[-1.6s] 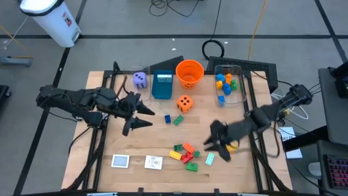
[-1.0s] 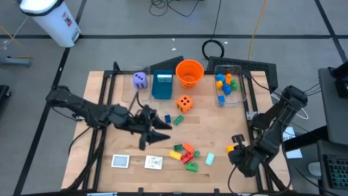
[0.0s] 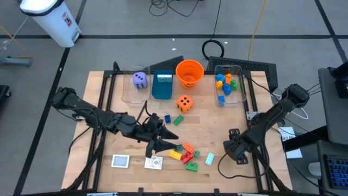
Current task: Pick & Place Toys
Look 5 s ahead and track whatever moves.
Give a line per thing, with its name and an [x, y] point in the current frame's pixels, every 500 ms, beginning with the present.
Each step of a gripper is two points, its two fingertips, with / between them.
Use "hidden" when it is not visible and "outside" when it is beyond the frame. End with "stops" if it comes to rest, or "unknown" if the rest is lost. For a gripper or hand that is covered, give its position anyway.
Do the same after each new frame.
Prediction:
yellow toy duck: hidden hidden hidden [197, 131] [196, 118] [195, 106] [196, 100] [198, 97] [198, 97] [195, 98] [188, 99]
robot's left gripper: [179, 139]/[177, 147] [179, 138]/[177, 146] [179, 138]/[177, 146] [179, 136]/[178, 144] [182, 122]/[183, 128] [185, 109]/[186, 116] [191, 104]/[192, 112] [198, 99]/[202, 108] [200, 99]/[202, 104] [200, 100]/[201, 106] [182, 99]/[183, 104]
robot's right gripper: [235, 155]/[233, 144] [231, 150]/[230, 143] [226, 153]/[226, 147] [202, 144]/[202, 139] [196, 116]/[195, 112] [197, 107]/[194, 103] [198, 100]/[195, 97] [199, 98]/[197, 95] [201, 98]/[198, 95] [204, 100]/[199, 95] [209, 97]/[204, 89]

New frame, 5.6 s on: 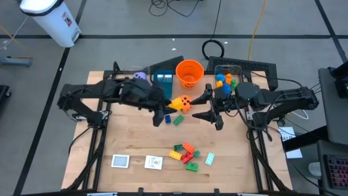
yellow toy duck: [176, 104] [182, 121] [188, 125] [189, 125] [190, 124] [190, 123] [189, 122] [189, 121] hidden hidden [190, 119]
robot's left gripper: [176, 106]/[177, 111] [178, 121]/[179, 127] [185, 125]/[186, 130] [186, 125]/[187, 130] [186, 125]/[187, 130] [185, 117]/[186, 126] [170, 88]/[170, 98] [157, 83]/[157, 94] [150, 86]/[149, 96] stops
robot's right gripper: [192, 115]/[190, 104] [198, 123]/[196, 113] [191, 130]/[189, 120] [188, 134]/[186, 126] [188, 131]/[186, 125] [186, 128]/[184, 122] [188, 105]/[187, 102] [185, 105]/[185, 102] [189, 122]/[192, 115] [189, 124]/[195, 116] [192, 123]/[195, 119]

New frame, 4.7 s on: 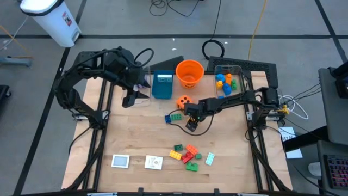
yellow toy duck: hidden [194, 115] [211, 96] [221, 85] hidden [221, 91] hidden [221, 91] hidden hidden [221, 91]
orange die: [185, 103] [185, 103] [185, 103] [185, 103] [185, 103] [185, 103] [185, 103] [185, 104] [184, 104] [177, 107] [170, 111]
robot's left gripper: [150, 88]/[149, 98] [153, 85]/[152, 96] [154, 82]/[154, 92] [155, 79]/[155, 89] [145, 94]/[144, 103] [143, 110]/[141, 119] [146, 122]/[145, 130] [149, 118]/[149, 127] [151, 117]/[151, 125] [151, 112]/[152, 120] [151, 109]/[153, 117]
robot's right gripper: [191, 124]/[196, 118] [193, 118]/[195, 115] [218, 90]/[221, 87] [223, 93]/[227, 91] [219, 89]/[224, 86] [200, 79]/[203, 78] [188, 94]/[188, 91] [187, 97]/[191, 93] [193, 97]/[197, 95] [177, 113]/[179, 110] [175, 109]/[178, 107]

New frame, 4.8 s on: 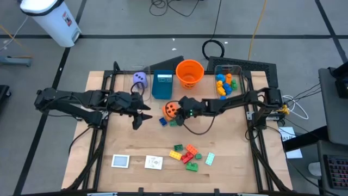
orange die: [171, 111] [170, 112] [166, 116] [163, 118] [163, 116] [164, 117] [164, 118] [164, 117] [164, 118] [165, 119] [165, 121]
small blue brick: [163, 121] [163, 121] [160, 123] [156, 126] stops
robot's left gripper: [151, 109]/[153, 117] [151, 109]/[153, 116] [151, 108]/[153, 116] [151, 107]/[153, 115] [156, 112]/[157, 121] [163, 109]/[162, 118] [162, 108]/[162, 117] [158, 111]/[162, 117] [158, 110]/[163, 114] [159, 109]/[163, 114] [161, 115]/[166, 119]
robot's right gripper: [174, 113]/[176, 110] [180, 101]/[182, 100] [167, 117]/[168, 115] [168, 113]/[169, 112] [180, 102]/[180, 101] [197, 95]/[197, 95] [204, 97]/[204, 97] [199, 102]/[199, 102] stops

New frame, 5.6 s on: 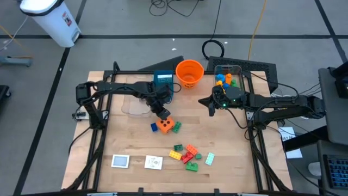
purple die: hidden hidden hidden [144, 90] [143, 88] [143, 85] [143, 82] stops
clear plastic container: [138, 96] [138, 96] [138, 96] [138, 96] [138, 93] [138, 90] [138, 86] stops
robot's left gripper: [163, 117]/[164, 118] [161, 116]/[161, 116] [145, 116]/[146, 116] [139, 118]/[140, 119] [138, 109]/[139, 109] [140, 99]/[140, 99] [147, 102]/[148, 102] [153, 115]/[154, 117] [160, 119]/[161, 123] [162, 117]/[165, 127] [163, 114]/[165, 125]

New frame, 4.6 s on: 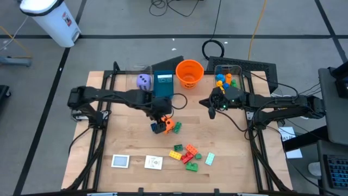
robot's left gripper: [163, 117]/[165, 127] [163, 114]/[165, 125] [165, 113]/[163, 127] [170, 112]/[164, 126] [171, 116]/[164, 129] [162, 117]/[157, 131] [157, 116]/[156, 131] [143, 117]/[142, 131] [153, 116]/[158, 128] [156, 112]/[164, 120] [157, 117]/[165, 125]

